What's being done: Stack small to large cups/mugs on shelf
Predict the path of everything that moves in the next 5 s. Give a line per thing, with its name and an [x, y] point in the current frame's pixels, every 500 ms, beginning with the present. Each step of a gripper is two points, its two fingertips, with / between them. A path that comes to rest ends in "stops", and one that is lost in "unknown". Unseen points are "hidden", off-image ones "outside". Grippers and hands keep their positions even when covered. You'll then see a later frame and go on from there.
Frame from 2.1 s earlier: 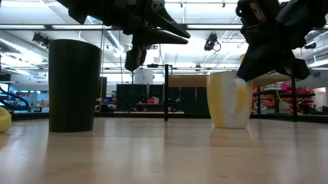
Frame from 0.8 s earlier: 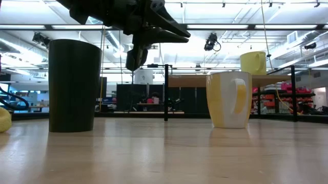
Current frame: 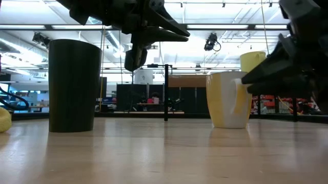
yellow and white striped mug: [229, 100] [229, 100] [236, 100] [244, 94] [252, 88] [247, 72] [239, 54] [231, 35] [219, 38] [213, 50] [215, 57]
robot's right gripper: [242, 83]/[248, 91] [230, 86]/[235, 93] [228, 90]/[231, 94] [229, 89]/[231, 91] [240, 75]/[241, 76] [239, 64]/[240, 65] [230, 30]/[231, 31] [222, 19]/[222, 20] [209, 27]/[209, 28] [200, 42]/[200, 42] [201, 47]/[201, 48]

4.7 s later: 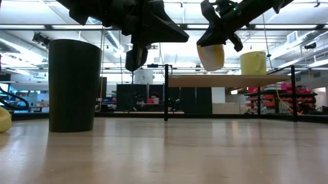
yellow and white striped mug: [211, 55] [217, 58] [221, 61] [221, 62] [222, 62] [223, 62] stops
robot's left gripper: [186, 40]/[187, 38] [185, 39]/[186, 38] [185, 41]/[185, 39] [185, 41]/[185, 39] [185, 40]/[185, 39] [185, 40]/[185, 39] [185, 42]/[185, 40] [185, 44]/[186, 42] [185, 44]/[186, 42] [185, 43]/[186, 41] outside
robot's right gripper: [199, 45]/[199, 45] [205, 46]/[206, 47] [208, 51]/[209, 52] [208, 53]/[209, 54] [209, 55]/[210, 56] [207, 53]/[211, 56] [211, 46]/[215, 51] [214, 53]/[219, 57] [213, 53]/[219, 58] [216, 43]/[221, 50] outside/[223, 5]

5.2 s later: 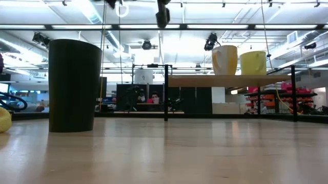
robot's left gripper: outside [187, 14]/[188, 13] [204, 36]/[204, 35] [199, 43]/[200, 42] [201, 41]/[202, 41] [202, 41]/[202, 40] [201, 41]/[202, 40] [200, 42]/[201, 42] [186, 32]/[187, 32] [124, 10]/[124, 10] [80, 25]/[81, 23]
robot's right gripper: outside [246, 6]/[246, 6] [246, 26]/[246, 26] [241, 40]/[241, 40] [241, 48]/[241, 48] [236, 52]/[236, 52] [235, 51]/[235, 51] [245, 32]/[245, 32] [250, 15]/[250, 16] outside outside

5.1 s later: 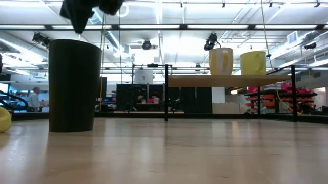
tall dark green cup: [74, 85] [74, 85] [74, 85] [74, 85] [74, 85] [75, 85] [76, 84] [89, 83] [124, 42] [156, 23] [175, 32]
robot's left gripper: [79, 34]/[81, 31] [82, 45]/[87, 40] [83, 53]/[87, 48] [83, 54]/[87, 50] [82, 57]/[86, 54] [81, 59]/[85, 56] [81, 65]/[84, 63] [85, 65]/[85, 65] [112, 34]/[112, 34] [144, 15]/[144, 15] [158, 31]/[158, 31]
robot's right gripper: outside [296, 5]/[296, 7] [301, 15]/[301, 17] [300, 21]/[300, 23] [300, 21]/[300, 22] [299, 19]/[299, 21] [299, 18]/[299, 20] [299, 18]/[299, 20] [296, 19]/[296, 21] [294, 20]/[294, 22] [290, 30]/[290, 30]

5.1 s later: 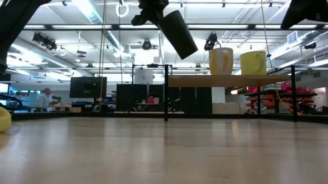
tall dark green cup: [178, 34] [181, 35] [183, 37] [187, 42] [188, 45] [188, 45] [190, 46] [192, 49] [191, 50] [189, 52] [188, 54]
robot's left gripper: [163, 30]/[163, 30] [167, 30]/[168, 29] [169, 38]/[169, 38] [173, 41]/[173, 41] [174, 40]/[174, 40] [173, 41]/[173, 41] [175, 42]/[175, 42] [177, 44]/[177, 44] [176, 45]/[176, 45] [176, 45]/[176, 45] [179, 43]/[180, 42]
robot's right gripper: [285, 30]/[285, 30] [271, 35]/[271, 35] [249, 27]/[249, 27] [217, 19]/[217, 19] [195, 13]/[195, 13] [192, 30]/[192, 30] [198, 35]/[198, 35] [210, 29]/[210, 29] [202, 42]/[202, 42] [197, 52]/[197, 52] [199, 52]/[199, 52]

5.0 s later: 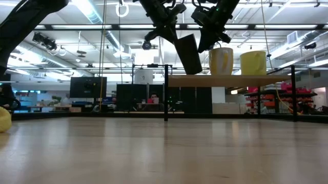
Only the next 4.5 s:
robot's left gripper: [179, 43]/[180, 42] [179, 42]/[180, 42] [179, 43]/[180, 42] [179, 43]/[180, 42] [179, 44]/[181, 43] [179, 44]/[181, 43] [178, 45]/[179, 44] [179, 45]/[181, 42] [179, 44]/[183, 41] [174, 40]/[179, 35]
robot's right gripper: [199, 52]/[199, 52] [200, 53]/[200, 53] [202, 54]/[202, 54] [202, 55]/[202, 55] [202, 56]/[202, 56] [201, 56]/[201, 56] [204, 51]/[204, 51] [199, 48]/[199, 48] [201, 49]/[201, 49] [206, 44]/[206, 44]

